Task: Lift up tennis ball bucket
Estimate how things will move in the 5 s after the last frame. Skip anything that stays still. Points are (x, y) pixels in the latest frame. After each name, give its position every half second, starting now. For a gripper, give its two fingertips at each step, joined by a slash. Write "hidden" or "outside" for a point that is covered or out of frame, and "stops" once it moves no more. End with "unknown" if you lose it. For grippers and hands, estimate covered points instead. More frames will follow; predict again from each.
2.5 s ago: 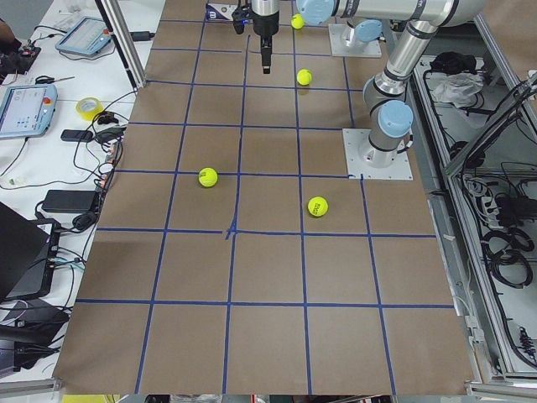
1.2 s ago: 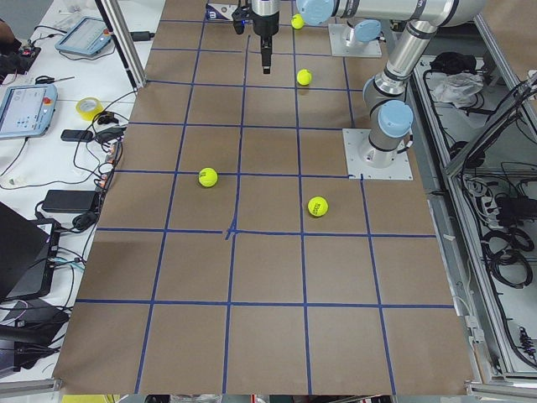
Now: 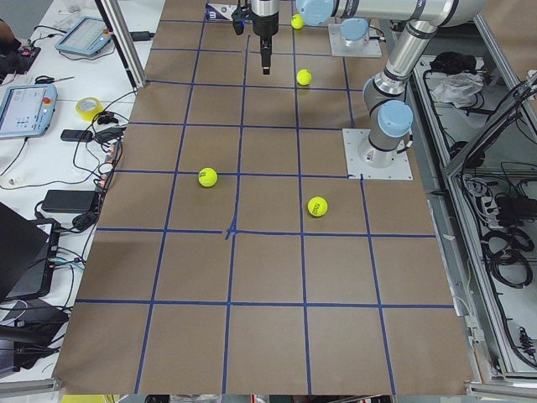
white and blue tennis ball can: (226, 13) (226, 13) (226, 13) (226, 13) (226, 13) (226, 13) (225, 12) (224, 9) (222, 6) (216, 8) (214, 26)
robot's right gripper: outside (218, 9)/outside (221, 18)/(224, 8) (224, 22)/(226, 12) (225, 22)/(226, 12) (225, 22)/(227, 12) (226, 23)/(226, 14) (224, 21)/(225, 13) (222, 16)/(222, 8) (217, 18)/(215, 10) (216, 29)/(209, 22)

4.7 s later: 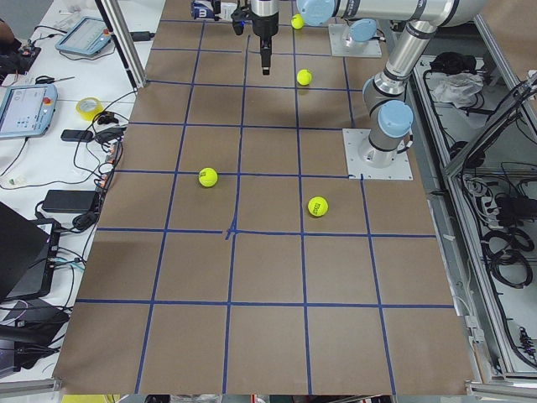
white and blue tennis ball can: (214, 10) (214, 34) (215, 58) (221, 73) (232, 81) (238, 84) (239, 84) (235, 83) (230, 82) stops
robot's left gripper: (266, 76)/(266, 59) (262, 81)/(261, 63) (257, 94)/(256, 76) (254, 101)/(253, 82) (255, 101)/(254, 81) (255, 101)/(254, 82) (254, 101)/(253, 82) (247, 102)/(246, 81) (238, 105)/(237, 83) (225, 93)/(227, 71) (220, 86)/(224, 64)
robot's right gripper: (216, 21)/(212, 14) (217, 34)/(208, 27) (222, 54)/(208, 47) (226, 75)/(209, 69) (230, 77)/(211, 70) (235, 55)/(216, 49) (227, 29)/(210, 20) (231, 9)/outside outside outside outside

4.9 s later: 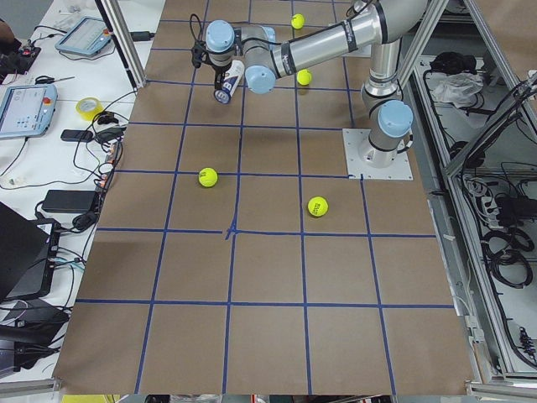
white and blue tennis ball can: (229, 82) (229, 82) (229, 82) (229, 82) (231, 79) (221, 77) (210, 74) (200, 72) (203, 78) (206, 83) (208, 87)
robot's left gripper: (221, 86)/(224, 64) (221, 90)/(225, 68) (222, 94)/(225, 73) (221, 96)/(224, 76) (223, 90)/(225, 74) (218, 81)/(218, 79) (200, 63)/(200, 63) (196, 62)/(196, 62) (199, 66)/(199, 66) (203, 69)/(203, 69) (205, 72)/(206, 62)

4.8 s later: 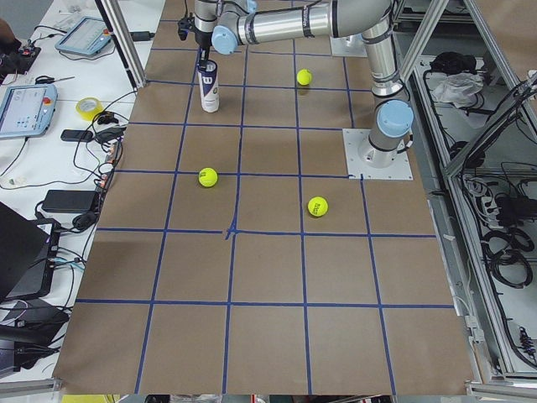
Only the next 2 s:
robot's left gripper: (204, 71)/(205, 67) (207, 69)/(208, 54) (210, 60)/(212, 44) (222, 67)/(225, 51) (237, 76)/(239, 60)

